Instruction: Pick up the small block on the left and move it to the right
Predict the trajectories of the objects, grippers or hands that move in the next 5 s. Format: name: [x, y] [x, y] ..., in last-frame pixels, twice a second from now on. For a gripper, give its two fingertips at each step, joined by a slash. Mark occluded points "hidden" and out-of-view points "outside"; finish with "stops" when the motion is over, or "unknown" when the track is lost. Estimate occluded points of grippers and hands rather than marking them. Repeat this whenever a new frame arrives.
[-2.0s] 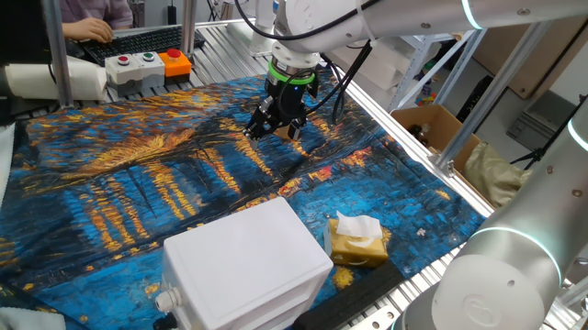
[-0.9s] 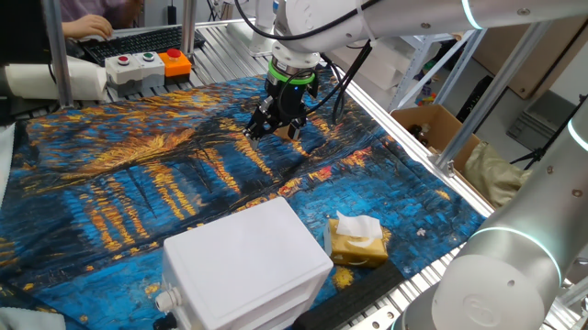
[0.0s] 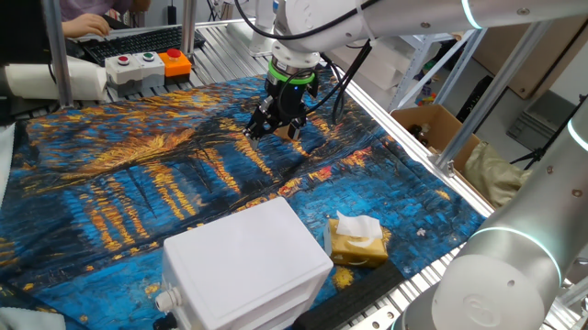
gripper: [253, 148]/[289, 138] [253, 148]/[288, 138] [259, 148]/[281, 146] [265, 148]/[274, 148] [269, 148]/[271, 148] [273, 141]/[273, 141] [274, 133]/[274, 133] [275, 123]/[275, 123] [278, 114]/[278, 114] [281, 118]/[281, 118] [280, 118]/[280, 118]

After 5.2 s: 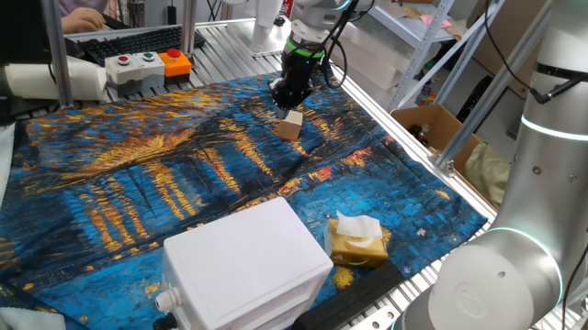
gripper: [280, 118]/[280, 118] [280, 118]/[280, 118] [280, 118]/[280, 118] [280, 118]/[280, 118] [280, 118]/[280, 118] [281, 119]/[281, 119] [281, 118]/[281, 118] [280, 112]/[280, 112] [282, 102]/[282, 102] [285, 94]/[285, 94] [285, 95]/[285, 95]

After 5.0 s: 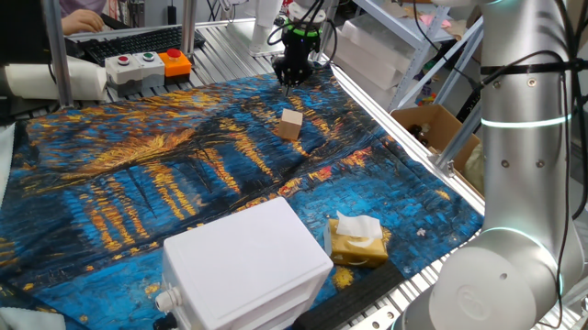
gripper: [285, 95]/[285, 95] [282, 94]/[287, 95] [275, 93]/[296, 95] [270, 90]/[302, 93] [270, 91]/[302, 95] stops

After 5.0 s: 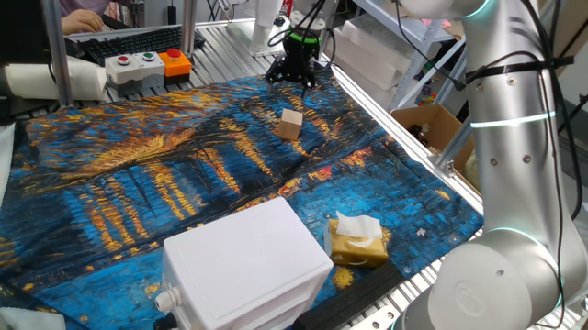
gripper: [269, 93]/[301, 98] [270, 93]/[301, 100] [272, 95]/[297, 101] [271, 95]/[297, 100] [273, 95]/[301, 100] [278, 96]/[310, 102] [282, 101]/[314, 108] [280, 104]/[312, 112] [281, 107]/[312, 115] [280, 110]/[311, 118] [278, 113]/[309, 121]

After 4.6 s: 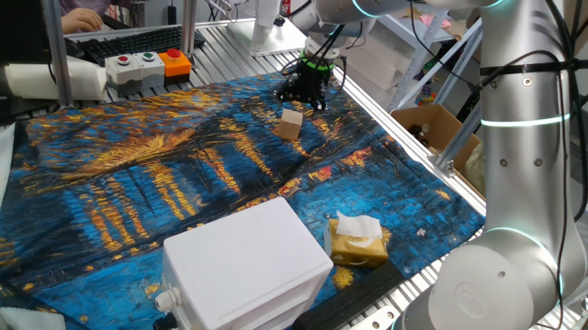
gripper: [280, 110]/[311, 118] [278, 113]/[309, 121] [279, 118]/[305, 125] [276, 119]/[307, 128] [276, 122]/[307, 131] [279, 125]/[303, 132] [281, 126]/[300, 131] [281, 123]/[299, 129] [281, 116]/[299, 123] stops

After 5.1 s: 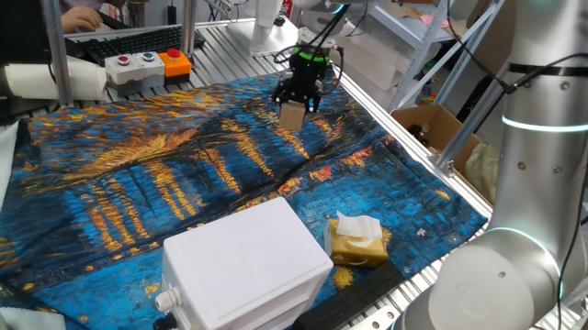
small wooden block: [291, 115] [292, 115] [292, 115] [292, 115] [292, 115] [293, 115] [293, 115] [294, 116] [293, 116] [287, 117] [276, 117]
gripper: [280, 118]/[301, 123] [279, 117]/[300, 122] [279, 116]/[300, 122] [279, 118]/[300, 122] [278, 118]/[300, 120] [279, 119]/[300, 120] [279, 119]/[300, 120] [279, 118]/[300, 120] [279, 119]/[299, 121] [271, 119]/[293, 121] [260, 120]/[283, 122]

